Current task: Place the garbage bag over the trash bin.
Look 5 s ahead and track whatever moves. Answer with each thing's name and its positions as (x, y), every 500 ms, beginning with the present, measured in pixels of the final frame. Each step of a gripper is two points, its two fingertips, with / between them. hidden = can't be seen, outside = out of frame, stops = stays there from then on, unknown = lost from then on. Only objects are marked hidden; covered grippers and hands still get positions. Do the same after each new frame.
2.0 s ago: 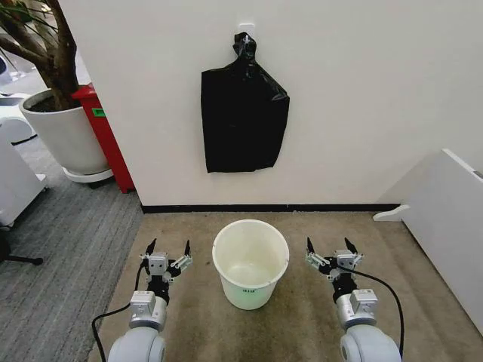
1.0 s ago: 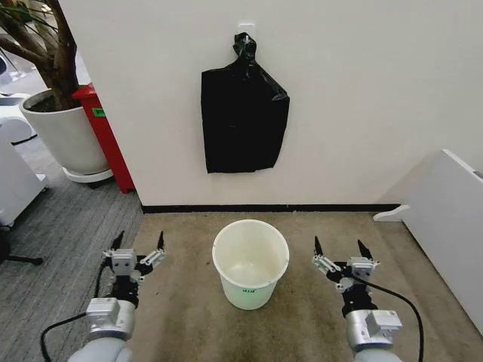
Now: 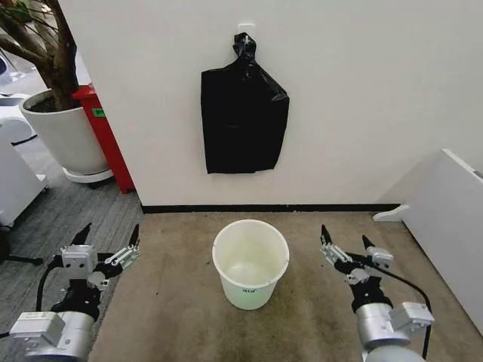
robot's left gripper: (89, 226)/(134, 226) (93, 218)/(137, 218) (94, 216)/(138, 217) (92, 217)/(137, 218) (94, 218)/(138, 219) (94, 215)/(138, 217) (93, 213)/(138, 214) stops
robot's right gripper: (359, 235)/(325, 228) (328, 194)/(313, 179) (278, 127)/(276, 100) (248, 81)/(245, 49) (249, 81)/(244, 52) (248, 69)/(246, 56) (249, 67)/(249, 67) (250, 103)/(250, 103) (248, 145)/(248, 145) (248, 176)/(248, 176) (249, 156)/(249, 156)

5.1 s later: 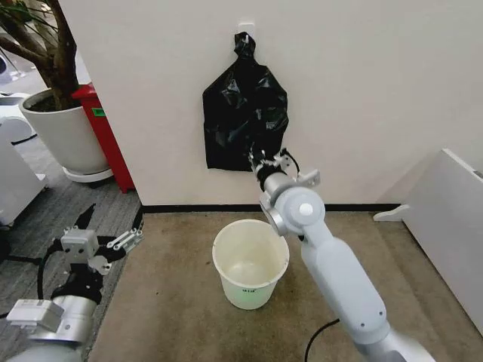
robot's left gripper: (93, 207)/(138, 209) (96, 125)/(137, 130) (168, 81)/(203, 85) (202, 91)/(235, 96) (222, 108)/(252, 112) (227, 112)/(250, 113) (225, 103)/(232, 103) (226, 86)/(226, 86) stops
robot's right gripper: (248, 150)/(248, 150) (246, 152)/(246, 152) (253, 153)/(253, 152) (249, 159)/(249, 159) (248, 163)/(248, 163) (250, 166)/(250, 166) (254, 168)/(254, 168) (264, 178)/(256, 173) (303, 134)/(288, 117) (282, 106)/(268, 80) (272, 105)/(254, 82)

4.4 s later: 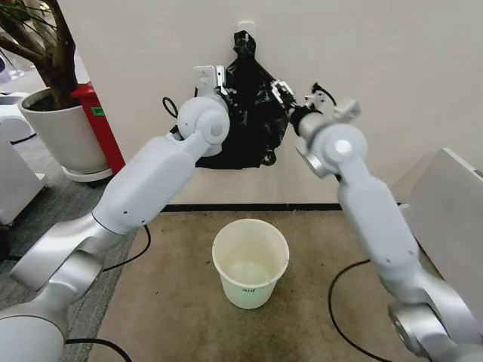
black garbage bag: (239, 116) (238, 116) (237, 116) (237, 116) (236, 117) (237, 121) (232, 120) (224, 118) (220, 117) stops
robot's left gripper: (225, 89)/(226, 89) (225, 88)/(225, 88) (227, 86)/(227, 86) (223, 85)/(223, 85) (209, 87)/(209, 87) (206, 107)/(206, 107) (212, 99)/(212, 99) (200, 81)/(200, 81) (202, 76)/(202, 76) (202, 74)/(202, 74) (204, 71)/(204, 71)
robot's right gripper: (288, 107)/(273, 81) (271, 104)/(254, 81) (271, 106)/(257, 87) (269, 99)/(264, 93) (272, 94)/(272, 94) (278, 137)/(278, 137) (278, 123)/(275, 120) (267, 112)/(251, 100) (264, 107)/(235, 98) (261, 105)/(236, 101) (259, 107)/(251, 105)

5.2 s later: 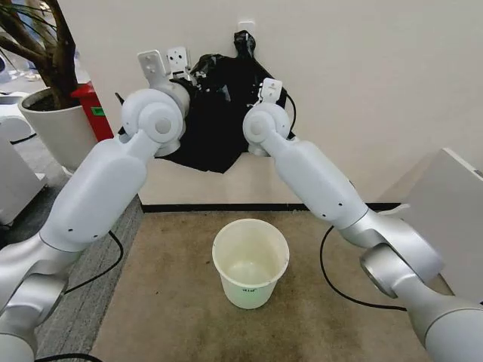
black garbage bag: (219, 113) (225, 117) (237, 126) (242, 130) (274, 130) (276, 175) (270, 222) (265, 199) (240, 174) (259, 161) (269, 155)
robot's left gripper: (201, 72)/(201, 72) (192, 81)/(192, 81) (205, 135)/(206, 135) (214, 79)/(214, 79) (223, 104)/(223, 104) (231, 162)/(231, 162) (234, 194)/(234, 194) (227, 161)/(227, 161) (234, 108)/(234, 108) (254, 84)/(254, 83) (256, 79)/(256, 79)
robot's right gripper: (261, 108)/(259, 107) (270, 99)/(270, 99) (278, 155)/(278, 155) (296, 109)/(296, 109) (336, 101)/(336, 101) (338, 136)/(337, 136) (319, 175)/(319, 175) (327, 187)/(326, 186) (333, 211)/(320, 200) (323, 233)/(303, 212) (330, 231)/(310, 213)

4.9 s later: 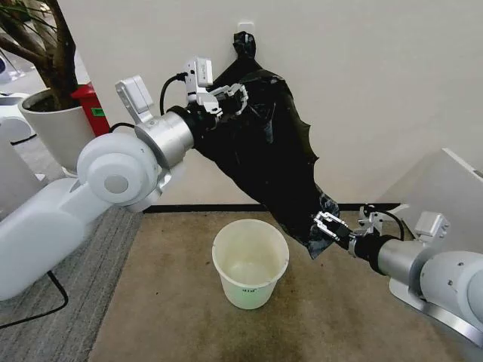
black garbage bag: (267, 154) (278, 158) (283, 157) (287, 156) (291, 155) (264, 184) (249, 204) (245, 219) (250, 236) (248, 245) (251, 268)
robot's left gripper: (256, 78)/(256, 78) (251, 90)/(251, 90) (250, 97)/(250, 97) (253, 155)/(253, 155) (242, 126)/(242, 126) (227, 171)/(227, 171) (219, 174)/(219, 174) (200, 194)/(201, 194) (217, 218)/(217, 218) (193, 218)/(193, 218) (186, 256)/(187, 256)
robot's right gripper: (329, 234)/(307, 214) (336, 210)/(326, 200) (339, 191)/(339, 191) (364, 132)/(363, 132) (327, 97)/(327, 96) (277, 156)/(277, 156) (267, 139)/(267, 139) (246, 185)/(246, 185) (263, 218)/(263, 217) (285, 230)/(285, 230) (297, 260)/(297, 260)

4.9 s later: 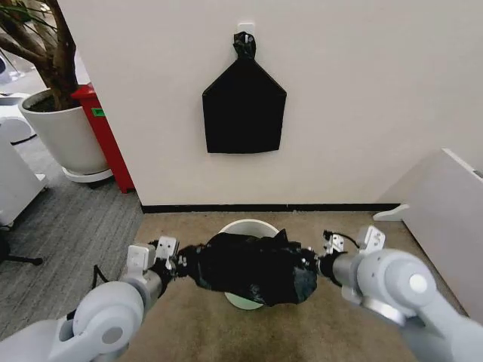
black garbage bag: (251, 268) (251, 270) (251, 263) (251, 261) (250, 260) (251, 258) (251, 256) (251, 258) (254, 262) (255, 265) (256, 267)
robot's left gripper: (187, 252)/(187, 252) (197, 259)/(197, 259) (205, 254)/(205, 254) (200, 240)/(200, 240) (199, 238)/(199, 238) (204, 241)/(204, 241) (204, 241)/(204, 241) (208, 245)/(208, 245) (194, 235)/(207, 239) (176, 241)/(200, 252) (178, 238)/(202, 251)
robot's right gripper: (298, 255)/(298, 255) (293, 266)/(293, 266) (294, 257)/(293, 257) (289, 246)/(289, 246) (294, 241)/(294, 241) (301, 246)/(301, 246) (294, 240)/(294, 240) (298, 246)/(295, 245) (308, 253)/(299, 254) (312, 258)/(299, 259) (307, 267)/(296, 277)

